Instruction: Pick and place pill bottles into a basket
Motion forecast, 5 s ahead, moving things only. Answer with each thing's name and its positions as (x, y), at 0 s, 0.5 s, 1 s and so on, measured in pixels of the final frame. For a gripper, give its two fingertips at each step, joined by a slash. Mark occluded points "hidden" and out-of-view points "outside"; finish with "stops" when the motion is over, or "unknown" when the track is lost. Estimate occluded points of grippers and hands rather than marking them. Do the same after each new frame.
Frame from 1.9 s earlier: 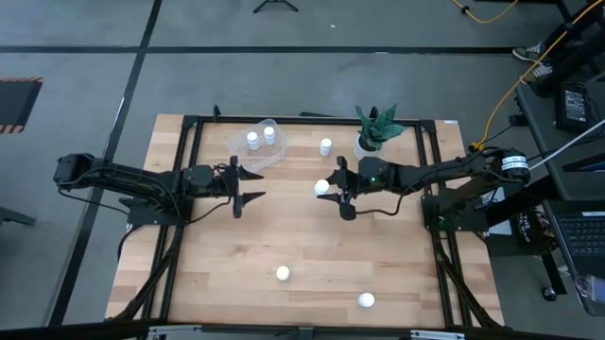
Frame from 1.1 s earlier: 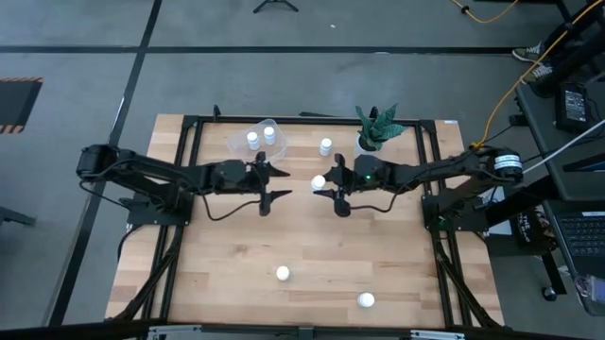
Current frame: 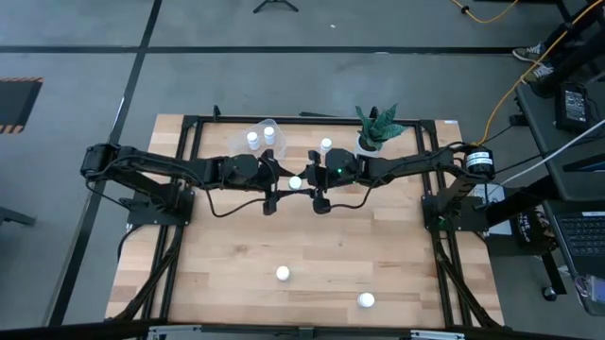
white pill bottle: (295, 183) (296, 179) (296, 179) (296, 179) (296, 179) (293, 178) (278, 168) (261, 156) (245, 145) (239, 143) (234, 141)
robot's left gripper: (294, 176)/(296, 191) (293, 170)/(295, 185) (295, 171)/(297, 185) (296, 170)/(297, 184) (296, 174)/(297, 183) (294, 174)/(294, 184) (285, 166)/(286, 176) (260, 148)/(263, 157) (243, 140)/(248, 147) (235, 134)/(242, 139) (233, 136)/(240, 140)
robot's right gripper: (293, 191)/(292, 182) (293, 188)/(293, 179) (293, 188)/(292, 178) (293, 188)/(293, 178) (293, 188)/(293, 179) (293, 190)/(292, 176) (295, 185)/(294, 170) (302, 176)/(302, 175) (308, 182)/(308, 182) stops

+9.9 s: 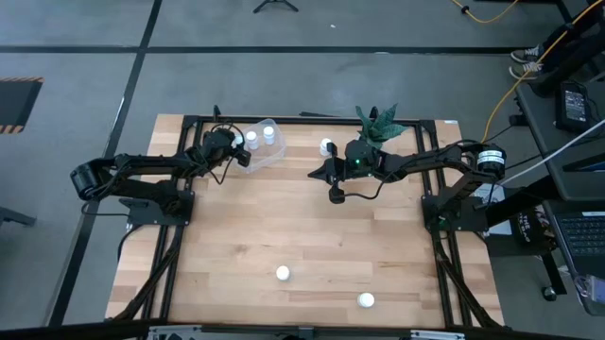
robot's left gripper: (236, 138)/(244, 142) (242, 135)/(250, 140) (246, 136)/(253, 144) (253, 170)/(254, 182) (256, 175)/(256, 178) (263, 181)/(263, 181) (267, 182)/(267, 182) (269, 190)/(269, 190) (269, 201)/(269, 201) stops
robot's right gripper: (309, 176)/(309, 176) (309, 176)/(309, 176) (307, 174)/(307, 174) (307, 173)/(307, 173) (306, 173)/(306, 173) (308, 202)/(308, 202) (329, 229)/(329, 229) (355, 258)/(355, 258) (381, 279)/(381, 279) (378, 273)/(378, 273) (378, 282)/(378, 282)

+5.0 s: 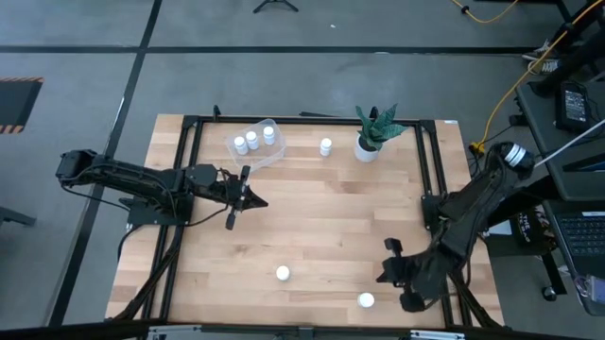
robot's right gripper: (378, 282)/(378, 282) (377, 300)/(377, 300) (376, 306)/(376, 297) (373, 310)/(374, 292) (371, 309)/(372, 291) (366, 307)/(368, 289) (366, 307)/(368, 290) (365, 305)/(367, 292) (365, 303)/(366, 292) (364, 302)/(365, 291) (362, 307)/(362, 295)

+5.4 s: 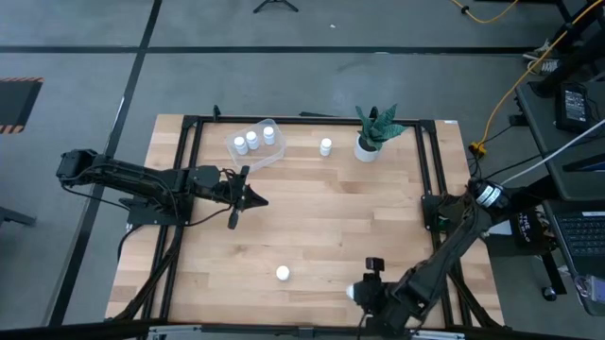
white pill bottle: (354, 292) (334, 263) (316, 225) (312, 208) (311, 192) (309, 187) (307, 184) (305, 182) stops
robot's left gripper: (268, 203)/(268, 203) (269, 198)/(267, 208) (270, 196)/(267, 210) (271, 187)/(270, 202) (285, 182)/(285, 196) (297, 177)/(297, 190) (301, 176)/(300, 190) (301, 176)/(300, 190) (301, 175)/(301, 188) stops
robot's right gripper: (356, 299)/(356, 287) (336, 273)/(335, 261) (319, 232)/(317, 222) (314, 211)/(311, 201) (311, 196)/(309, 187) (312, 189)/(310, 180) (309, 186)/(306, 177) (306, 187)/(302, 178) stops

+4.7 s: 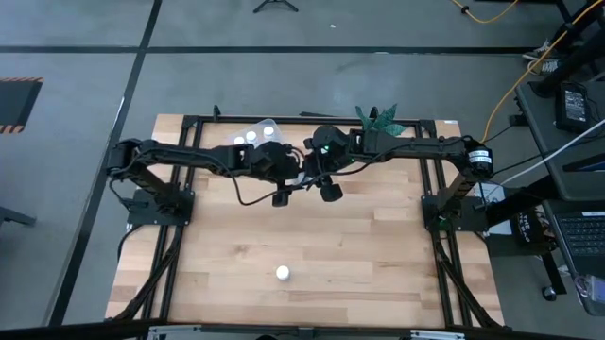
white pill bottle: (302, 180) (302, 180) (302, 179) (302, 179) (301, 179) (295, 168) (283, 155) (272, 148) (269, 147) (268, 147) (269, 141)
robot's left gripper: (304, 173)/(303, 187) (303, 173)/(302, 187) (303, 173)/(302, 187) (303, 175)/(302, 186) (302, 177)/(301, 187) (297, 168)/(297, 179) (284, 151)/(285, 162) (273, 144)/(274, 154) (269, 145)/(271, 155) (270, 144)/(271, 154) (270, 139)/(273, 148)
robot's right gripper: (303, 185)/(300, 176) (305, 186)/(302, 177) (305, 186)/(301, 177) (305, 186)/(301, 177) (305, 189)/(300, 173) (310, 174)/(307, 161) (318, 171)/(318, 171) (328, 176)/(328, 176) (329, 186)/(329, 186) stops

